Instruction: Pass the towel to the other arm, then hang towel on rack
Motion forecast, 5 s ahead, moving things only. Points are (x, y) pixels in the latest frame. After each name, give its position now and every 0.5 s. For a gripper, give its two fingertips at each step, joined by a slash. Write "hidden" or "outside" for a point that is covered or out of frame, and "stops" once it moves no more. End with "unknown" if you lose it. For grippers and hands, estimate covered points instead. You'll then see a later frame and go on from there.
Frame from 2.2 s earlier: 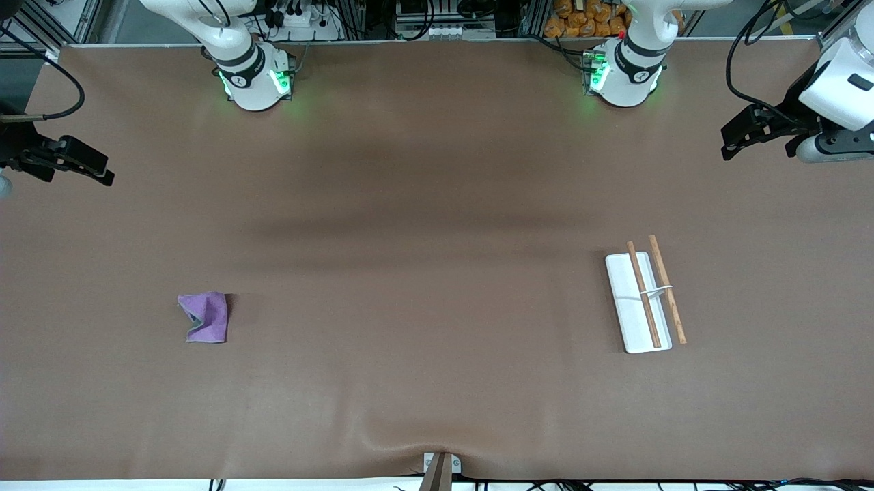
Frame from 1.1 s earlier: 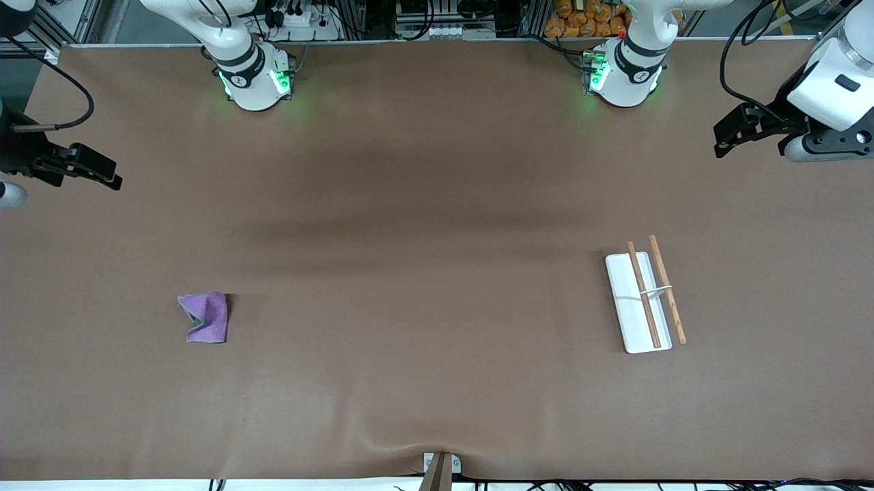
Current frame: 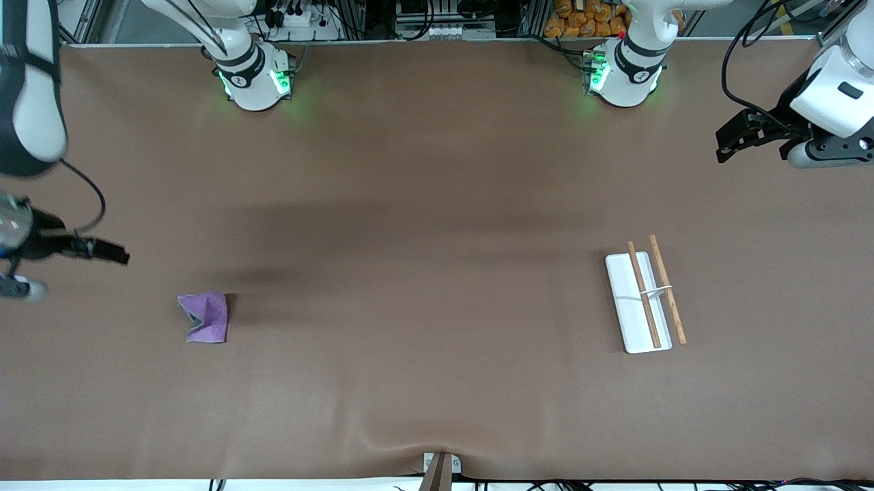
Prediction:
purple and grey towel: (205, 316) (205, 316) (205, 316) (205, 316) (206, 316) (205, 316) (192, 316) (210, 312) (282, 293) (367, 267) (453, 240)
robot's left gripper: (721, 158)/(778, 155) (719, 160)/(777, 157) (719, 161)/(776, 158) (719, 161)/(776, 158) (719, 161)/(776, 158) (719, 161)/(776, 158) (720, 161)/(777, 158) (721, 162)/(778, 159) (719, 168)/(776, 165) (698, 190)/(754, 189) (664, 214)/(716, 216)
robot's right gripper: (77, 250)/(124, 257) (115, 294)/(154, 304) (148, 290)/(179, 309) (174, 290)/(200, 311) (182, 291)/(208, 311) (195, 297)/(204, 304) (178, 310)/(179, 311) (184, 304)/(185, 305) (278, 276)/(280, 277) (398, 219)/(399, 220) (462, 212)/(464, 212)

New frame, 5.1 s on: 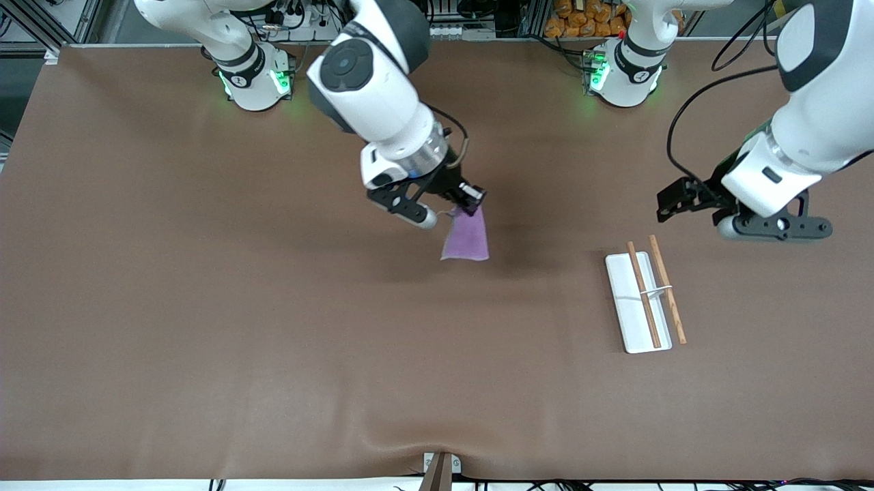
purple and grey towel: (466, 236) (511, 201) (538, 184) (526, 207) (519, 224) (521, 223) stops
robot's left gripper: (661, 218)/(712, 221) (628, 249)/(675, 248) (600, 268)/(642, 263) (560, 263)/(599, 258) (541, 262)/(580, 256) (529, 263)/(566, 252) (521, 258)/(558, 245) (529, 252)/(565, 239) (533, 248)/(560, 238) (539, 241)/(556, 235) (544, 239)/(552, 236)
robot's right gripper: (471, 211)/(472, 211) (537, 169)/(539, 170) (549, 155)/(551, 155) (533, 189)/(535, 190) (531, 202)/(532, 203) stops

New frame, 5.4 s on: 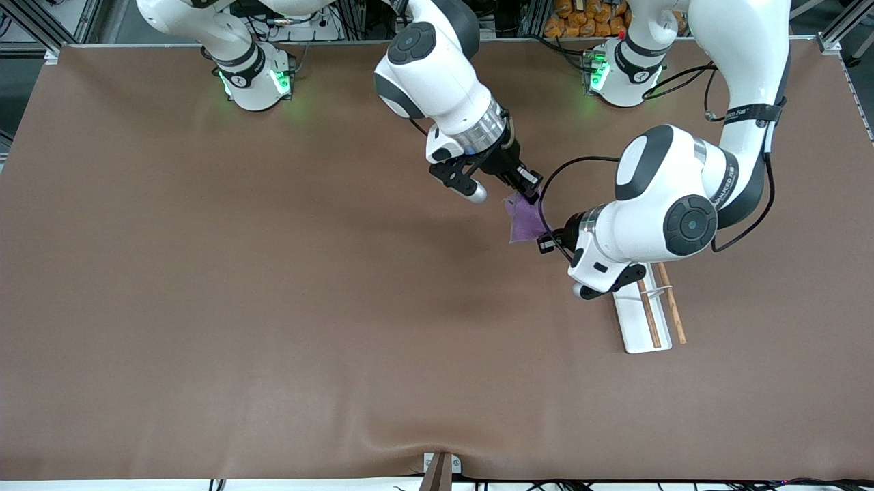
purple and grey towel: (526, 220) (528, 221) (550, 235) (589, 268) (580, 260) (622, 277) (649, 280) (660, 281) (664, 283) (657, 285) (651, 286)
robot's left gripper: (546, 238)/(549, 237) (548, 239)/(549, 238) (570, 245)/(571, 245) (586, 250)/(586, 250) (608, 261)/(609, 261) (666, 275)/(666, 275) (695, 278)/(696, 278) (722, 279)/(723, 279) (719, 280)/(720, 280) (720, 280)/(728, 279) (717, 285)/(749, 279)
robot's right gripper: (533, 199)/(534, 200) (533, 199)/(534, 200) (529, 197)/(538, 202) (510, 196)/(542, 213) (425, 216)/(465, 232) (279, 220)/(325, 230) (150, 204)/(199, 205) (56, 183)/(114, 178) (41, 169)/(100, 169) (49, 165)/(106, 167) (51, 167)/(107, 169)

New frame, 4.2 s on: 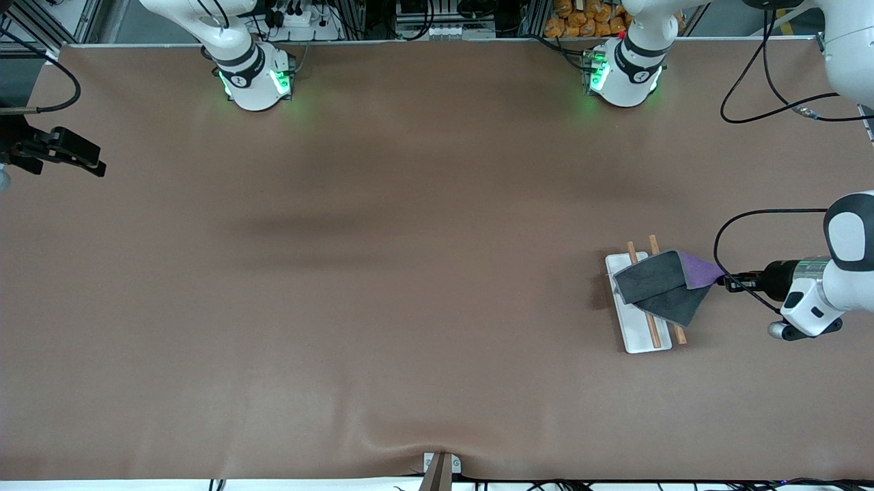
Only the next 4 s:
robot's left gripper: (720, 280)/(722, 280) (716, 281)/(734, 278) (736, 284)/(774, 279) (781, 266)/(833, 269) (799, 238)/(856, 237) (797, 205)/(855, 202) (766, 182)/(824, 178) (763, 159)/(822, 155) (753, 145)/(813, 142)

